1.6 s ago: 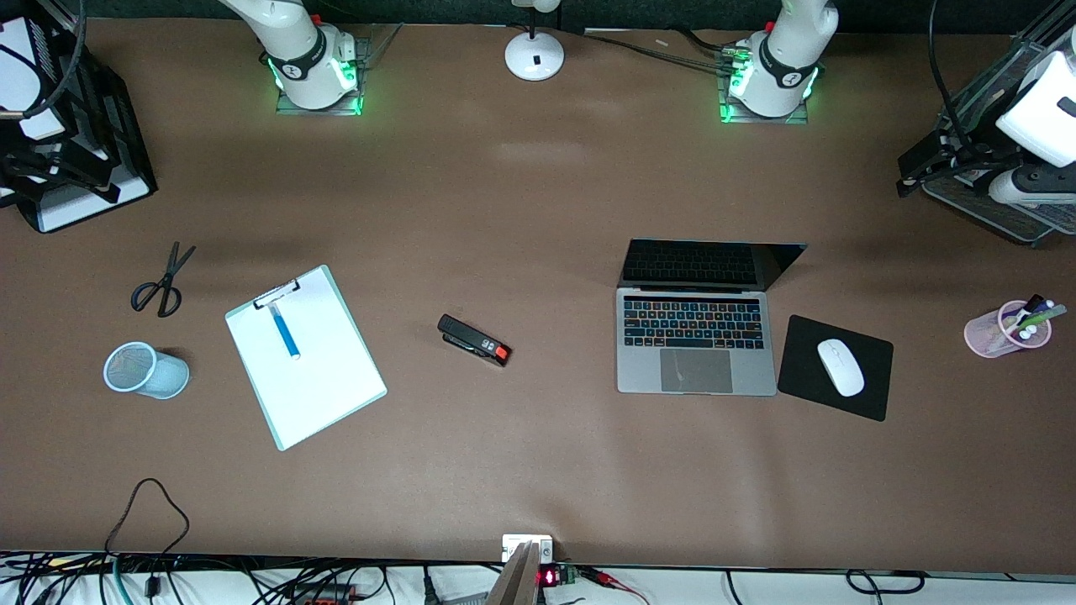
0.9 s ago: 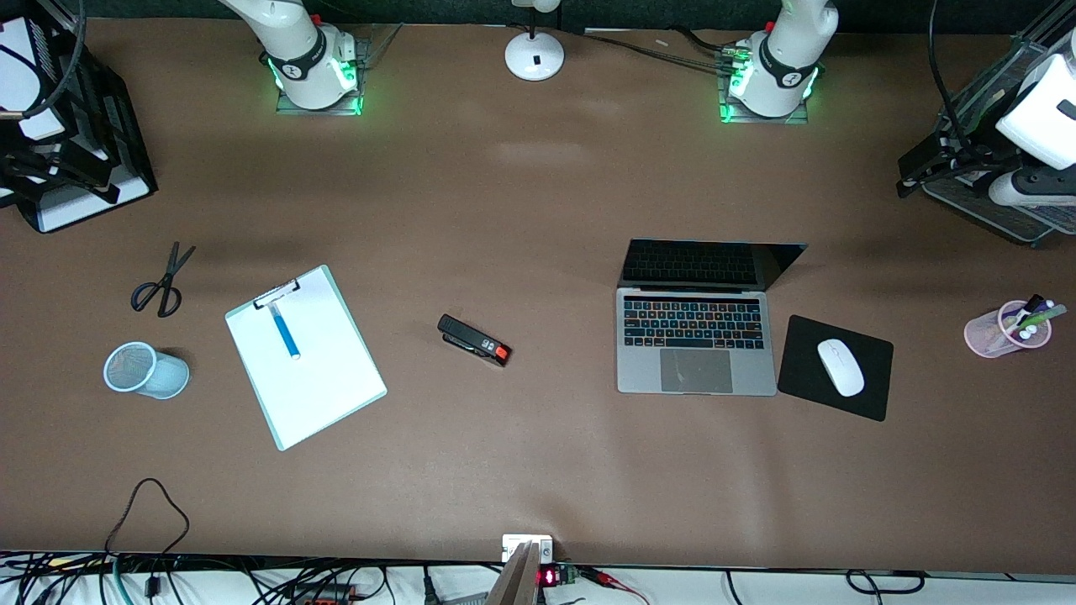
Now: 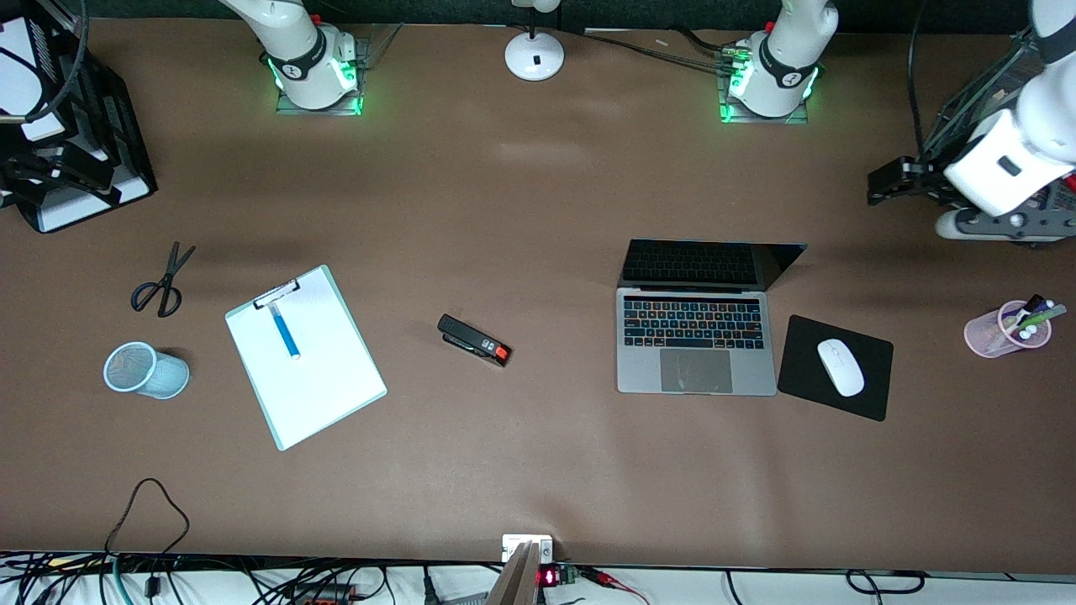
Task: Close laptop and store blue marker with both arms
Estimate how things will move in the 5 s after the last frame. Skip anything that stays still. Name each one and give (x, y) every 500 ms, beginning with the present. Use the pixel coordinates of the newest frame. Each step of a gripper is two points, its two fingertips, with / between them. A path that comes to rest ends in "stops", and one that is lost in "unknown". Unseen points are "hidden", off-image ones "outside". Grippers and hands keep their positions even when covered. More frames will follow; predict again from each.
robot's left gripper: (870, 199)/(936, 200) (821, 194)/(884, 188) (777, 214)/(834, 206) (751, 209)/(805, 201) (734, 203)/(785, 196) (729, 217)/(778, 209) (717, 226)/(765, 220) (712, 236)/(760, 231) (708, 250)/(756, 245) (700, 268)/(747, 263) (690, 300)/(735, 295)
robot's right gripper: (45, 199)/(114, 201) (47, 205)/(116, 207) (61, 216)/(128, 218) (86, 239)/(150, 240) (133, 276)/(194, 274) (148, 288)/(206, 287) (159, 312)/(217, 304) (196, 331)/(247, 315) (224, 346)/(271, 331) (250, 362)/(295, 346) (259, 364)/(302, 347)

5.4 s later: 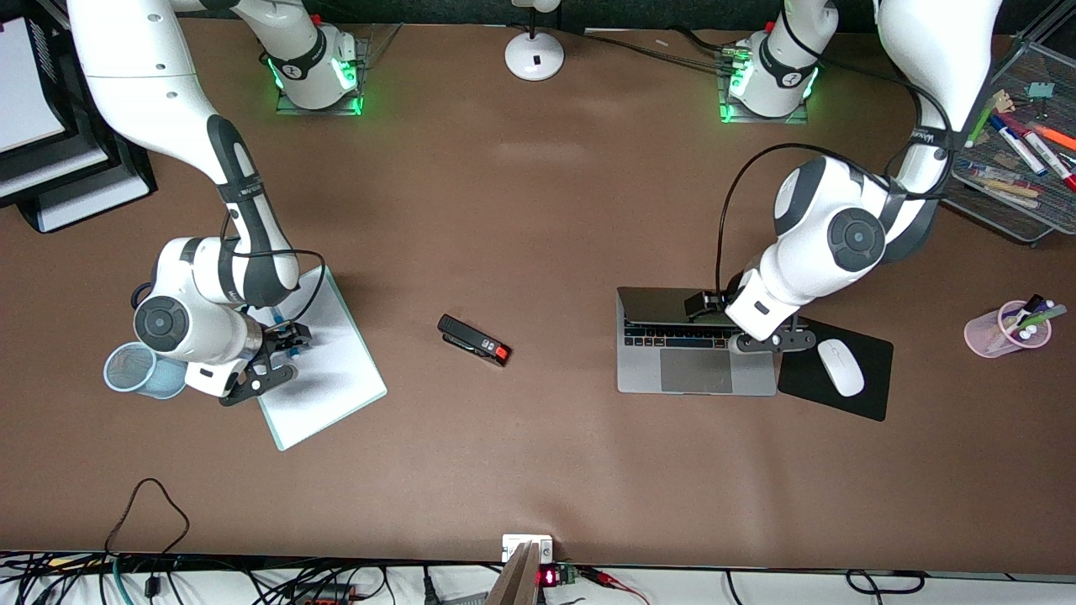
blue marker: (284, 331) (284, 331) (284, 331) (284, 331) (283, 332) (278, 334) (254, 337) (218, 326) (153, 344) (110, 349) (115, 350)
robot's left gripper: (690, 316)/(736, 313) (682, 331)/(728, 330) (678, 347)/(724, 348) (673, 349)/(717, 350) (673, 352)/(716, 353) (677, 354)/(720, 354) (707, 339)/(756, 339) (775, 316)/(833, 311) (847, 277)/(913, 264) (888, 243)/(960, 233) (920, 213)/(998, 210)
robot's right gripper: (266, 360)/(303, 344) (273, 359)/(301, 346) (277, 358)/(300, 347) (286, 356)/(300, 350) (290, 355)/(298, 351) (280, 366)/(288, 362) (253, 375)/(262, 371) (221, 363)/(231, 359) (169, 363)/(179, 355) (117, 362)/(126, 352) (126, 356)/(131, 345)

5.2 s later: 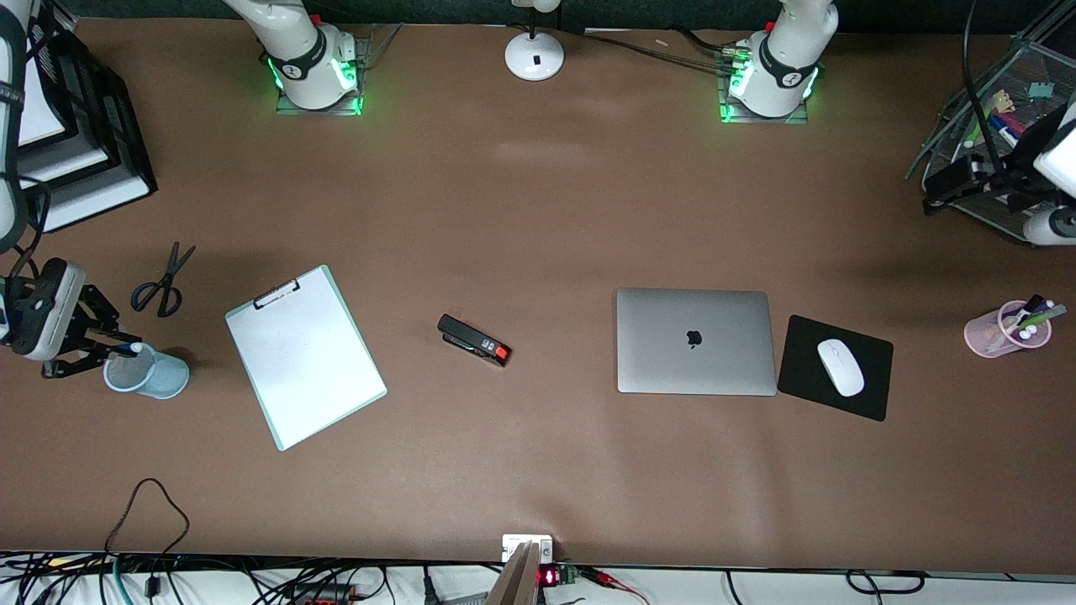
blue marker: (121, 350) (126, 341) (132, 331) (133, 342) (133, 353) (135, 355) (133, 358) (143, 366) stops
robot's left gripper: (927, 209)/(1006, 206) (916, 188)/(997, 186) (920, 168)/(996, 167) (905, 161)/(981, 163) (907, 168)/(983, 169) (898, 164)/(974, 167) (897, 166)/(972, 168) (898, 173)/(974, 176) (902, 183)/(979, 186) stops
robot's right gripper: (135, 353)/(138, 343) (149, 334)/(150, 325) (147, 319)/(147, 310) (147, 330)/(147, 322) (148, 340)/(148, 332) (148, 340)/(149, 332) (143, 343)/(144, 335) (132, 358)/(137, 330) (85, 365)/(100, 313) (83, 345)/(103, 289) (101, 325)/(129, 272)

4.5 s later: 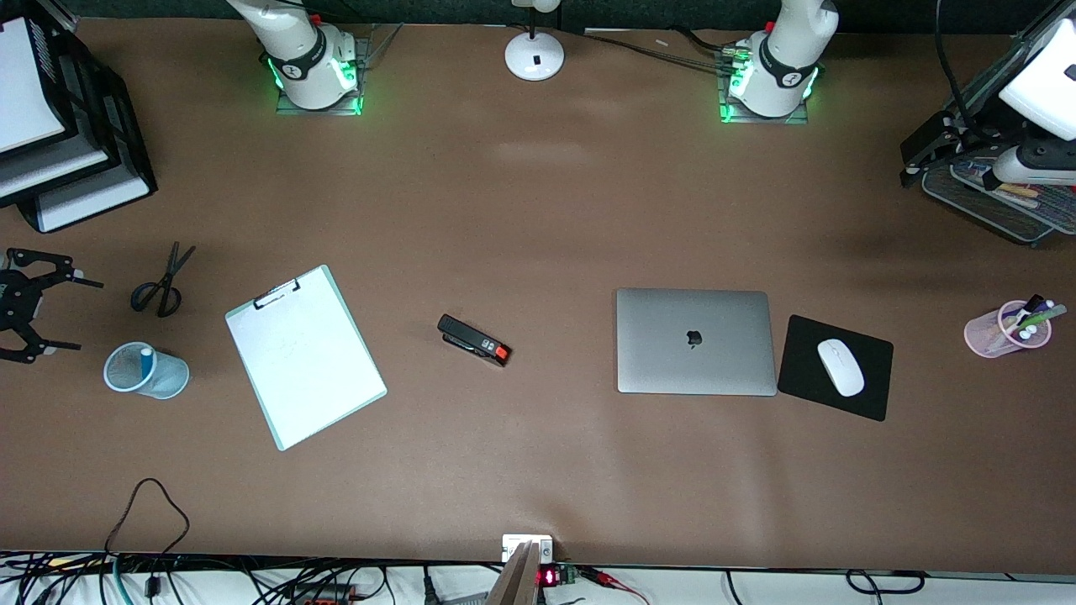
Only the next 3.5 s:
robot's left gripper: (904, 183)/(981, 186) (901, 184)/(977, 187) (892, 186)/(966, 189) (886, 180)/(960, 183) stops
robot's right gripper: (82, 344)/(103, 288) (103, 324)/(132, 271) (135, 300)/(174, 258) (141, 268)/(191, 244) (111, 218)/(170, 218) (5, 198)/(76, 208) (16, 198)/(85, 207) (22, 190)/(91, 198)

